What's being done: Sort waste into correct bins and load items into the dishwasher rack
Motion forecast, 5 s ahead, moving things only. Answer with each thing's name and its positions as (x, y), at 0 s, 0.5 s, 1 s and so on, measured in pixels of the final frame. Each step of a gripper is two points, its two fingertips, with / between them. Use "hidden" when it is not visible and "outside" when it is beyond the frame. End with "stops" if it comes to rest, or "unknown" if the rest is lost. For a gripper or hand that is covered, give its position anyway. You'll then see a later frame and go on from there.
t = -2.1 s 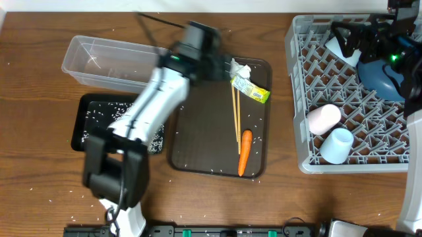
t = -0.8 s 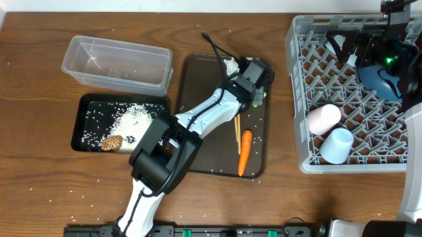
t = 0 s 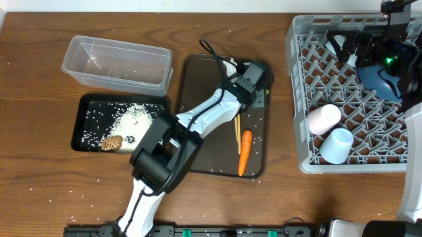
yellow-green snack wrapper: (249, 86) (248, 85) (246, 84) (243, 85) (243, 85) (244, 80) (245, 82) (213, 68) (153, 70) (124, 76) (128, 81)
clear plastic bin: (117, 65) (117, 65) (117, 65) (117, 65) (117, 65) (117, 65) (117, 65) (117, 65) (117, 66) (118, 69) (125, 73)
robot's left gripper: (242, 94)/(260, 94) (248, 93)/(255, 92) (248, 99)/(249, 99) (206, 63)/(207, 63) (228, 84)/(248, 84) (232, 81)/(248, 81) (239, 84)/(239, 84) (211, 64)/(212, 64) (124, 75)/(124, 74) (118, 81)/(138, 63) (186, 79)/(213, 78)

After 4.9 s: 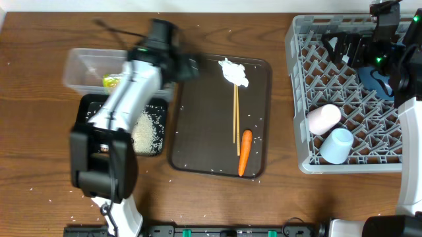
yellow-green snack wrapper: (121, 81) (145, 80) stops
crumpled white napkin: (233, 72) (256, 80) (256, 80) (256, 80) (256, 80) (256, 80) (256, 80) (258, 80) stops
orange carrot: (245, 152) (256, 159) (262, 160) stops
wooden chopstick: (235, 109) (254, 117) (254, 117) (254, 117) (254, 117) (254, 117) (254, 117) (254, 117) (254, 117) (254, 117) (249, 116)
wooden chopstick: (237, 120) (255, 128) stops
clear plastic bin: (119, 74) (142, 70) (144, 76) stops
dark brown serving tray: (220, 116) (237, 123) stops
robot's left gripper: (172, 76)/(198, 72) (197, 82)/(225, 84) (195, 79)/(222, 84) (211, 86)/(236, 98) (221, 97)/(245, 110) (203, 87)/(230, 92) (235, 71)/(261, 81) (250, 85)/(265, 92) (254, 87)/(254, 87) (254, 57)/(276, 68) (249, 72)/(262, 78)
robot's right gripper: (324, 37)/(356, 34) (324, 38)/(356, 35) (324, 37)/(356, 35) (323, 38)/(355, 37) (283, 48)/(309, 45) (237, 72)/(261, 65) (307, 30)/(339, 30) (327, 31)/(364, 33) (325, 36)/(362, 39) stops

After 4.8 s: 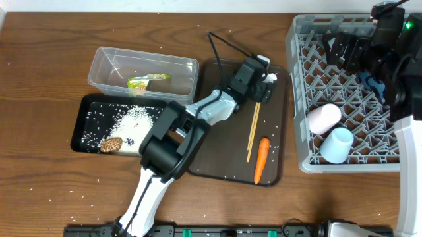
crumpled white napkin: (262, 78) (257, 77) hidden hidden hidden (161, 86) stops
wooden chopstick: (254, 117) (241, 115) (240, 118) stops
robot's left gripper: (247, 73)/(269, 83) (251, 77)/(252, 78) (230, 62)/(231, 63) (151, 81)/(152, 81) (145, 86)/(177, 86) (199, 98)/(230, 107) (242, 126)/(272, 139) (244, 143)/(265, 152) (247, 144)/(263, 151) (250, 146)/(260, 152) (253, 148)/(263, 155)

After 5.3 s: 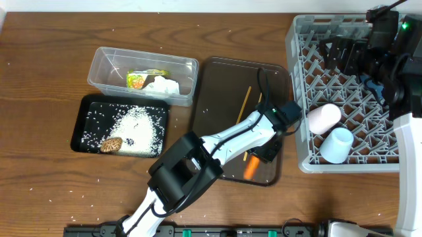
orange carrot: (255, 160) (245, 154) (218, 138) (166, 116) (127, 124) (140, 136) stops
wooden chopstick: (239, 120) (239, 120) (239, 120) (239, 120) (239, 120) (239, 120) (239, 120) (239, 120) (239, 120) (233, 120) (229, 123)
wooden chopstick: (253, 126) (253, 126) (253, 126) (253, 126) (253, 126) (253, 126) (253, 126) (253, 126) (253, 126) (260, 129) (274, 94)
robot's left gripper: (254, 150)/(260, 155) (247, 148)/(249, 150) (217, 133)/(220, 134) (163, 110)/(166, 110) (125, 125)/(129, 124) (116, 133)/(143, 128) (110, 115)/(139, 107) (109, 114)/(140, 105) stops
robot's right gripper: (322, 43)/(358, 45) (321, 46)/(357, 47) (321, 46)/(357, 47) (321, 46)/(357, 47) (321, 46)/(357, 47) (307, 43)/(339, 42) (235, 71)/(260, 64) (241, 103)/(256, 99) (251, 118)/(261, 115) (254, 116)/(254, 116) (256, 106)/(256, 106)

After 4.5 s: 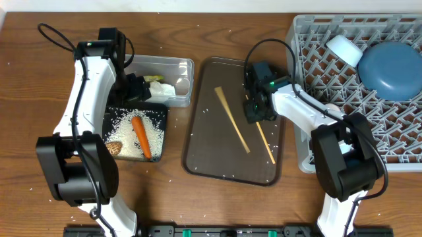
wooden chopstick: (233, 120) (229, 123) (227, 124) (227, 124) (227, 124) (227, 124) (227, 124) (228, 123) (238, 115) (291, 80) (320, 70)
wooden chopstick: (260, 129) (274, 94) (311, 67) (351, 65) (348, 80) stops
robot's right gripper: (254, 116)/(254, 116) (256, 106)/(256, 106) (324, 37)/(324, 37) (338, 39)/(354, 36) (301, 45)/(328, 38) (231, 95)/(250, 79) (217, 129)/(228, 111) (224, 117)/(224, 117) (234, 114)/(234, 114) (287, 60)/(287, 60) (336, 62)/(337, 62)

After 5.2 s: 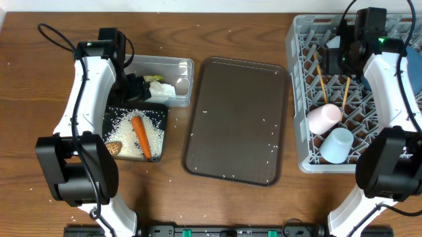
wooden chopstick: (320, 75) (317, 80) (315, 84) stops
robot's left gripper: (109, 111)/(140, 102) (109, 111)/(140, 102) (109, 111)/(140, 102) (109, 111)/(140, 102) (109, 110)/(140, 102) (109, 111)/(140, 102) (109, 111)/(140, 102) (109, 111)/(140, 102) (117, 76)/(148, 65) (114, 110)/(148, 103) (113, 137)/(144, 130)
robot's right gripper: (320, 65)/(347, 65) (311, 57)/(344, 57) (316, 40)/(353, 38) (298, 50)/(334, 45) (286, 99)/(322, 85) (290, 138)/(325, 129) (290, 142)/(324, 132) stops

